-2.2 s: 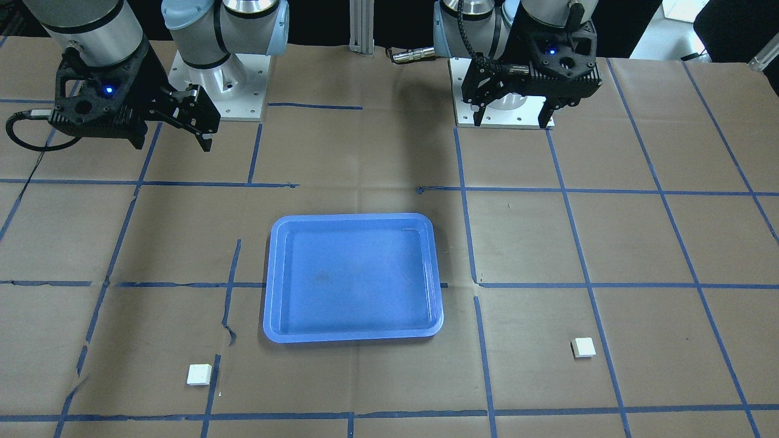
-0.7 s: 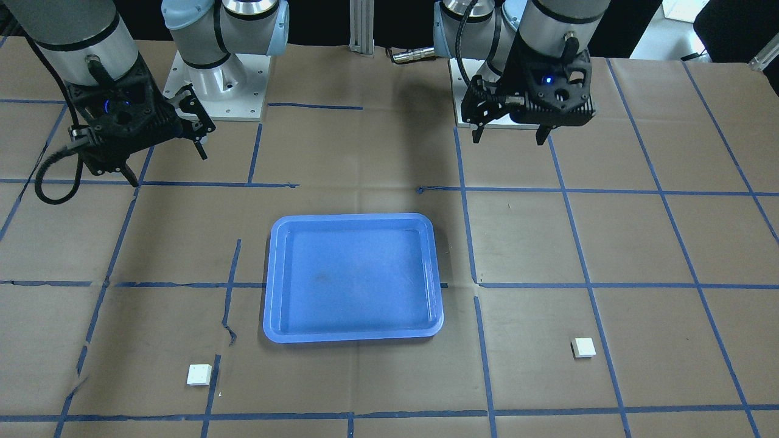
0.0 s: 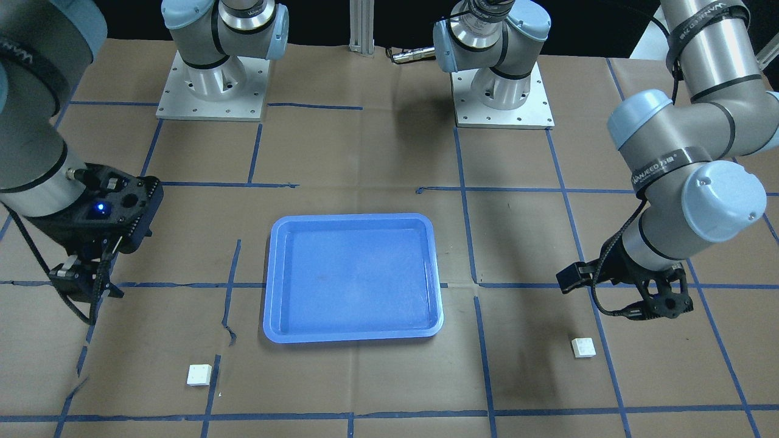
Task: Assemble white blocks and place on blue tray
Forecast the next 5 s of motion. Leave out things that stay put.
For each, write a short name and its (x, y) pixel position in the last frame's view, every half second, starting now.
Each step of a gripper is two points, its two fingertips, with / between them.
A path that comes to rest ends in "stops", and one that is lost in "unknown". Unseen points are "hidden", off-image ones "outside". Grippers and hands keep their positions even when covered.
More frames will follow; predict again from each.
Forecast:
small white block: (583, 348) (583, 348) (583, 348) (583, 348) (584, 347) (584, 346) (564, 337) (450, 288) (400, 273) (368, 267) (360, 274)
small white block: (198, 375) (198, 375) (198, 375) (198, 375) (198, 375) (198, 375) (198, 375) (195, 378) (183, 367) (170, 352) (181, 323)
robot's left gripper: (605, 277)/(560, 285) (604, 316)/(562, 321) (602, 329)/(560, 332) (604, 342)/(568, 342) (594, 346)/(572, 345) (592, 347)/(575, 346) (566, 331)/(548, 324) (460, 293)/(448, 280) (392, 268)/(388, 252) (365, 277)/(363, 261) (361, 279)/(360, 264)
robot's right gripper: (148, 235)/(120, 289) (147, 299)/(137, 358) (167, 332)/(157, 389) (181, 342)/(170, 396) (196, 349)/(187, 400) (198, 348)/(190, 399) (201, 360)/(197, 387) (198, 367)/(195, 387) (180, 369)/(174, 390) (178, 329)/(170, 351) (185, 315)/(178, 335)

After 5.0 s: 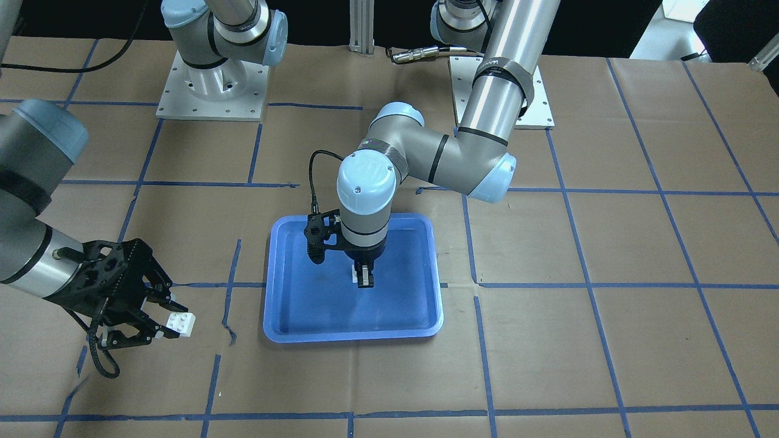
small white block: (180, 324) (189, 318) (197, 313) (217, 306) (271, 294) (317, 284) (329, 280) (340, 276) stops
robot's left gripper: (361, 280)/(360, 264) (362, 278)/(361, 260) (362, 283)/(360, 249) (375, 240)/(371, 202) (430, 143)/(417, 103) (494, 117)/(453, 79) (538, 126)/(479, 108) (555, 120)/(493, 117) stops
robot's right gripper: (185, 315)/(178, 336) (188, 314)/(180, 334) (193, 310)/(186, 330) (223, 294)/(217, 314) (288, 282)/(284, 301) (325, 277)/(323, 293) (339, 273)/(338, 289) stops

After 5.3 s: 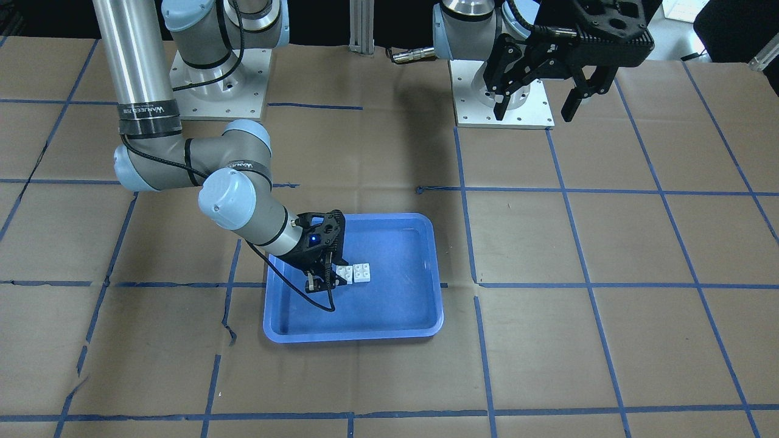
robot's right gripper: (345, 267)/(343, 283) (348, 266)/(347, 281) (348, 265)/(347, 281) (348, 263)/(347, 279) (348, 264)/(347, 279) (348, 264)/(347, 279) (349, 263)/(347, 280) (349, 261)/(347, 281) (348, 258)/(346, 285) (337, 254)/(326, 297) (291, 244)/(256, 282)

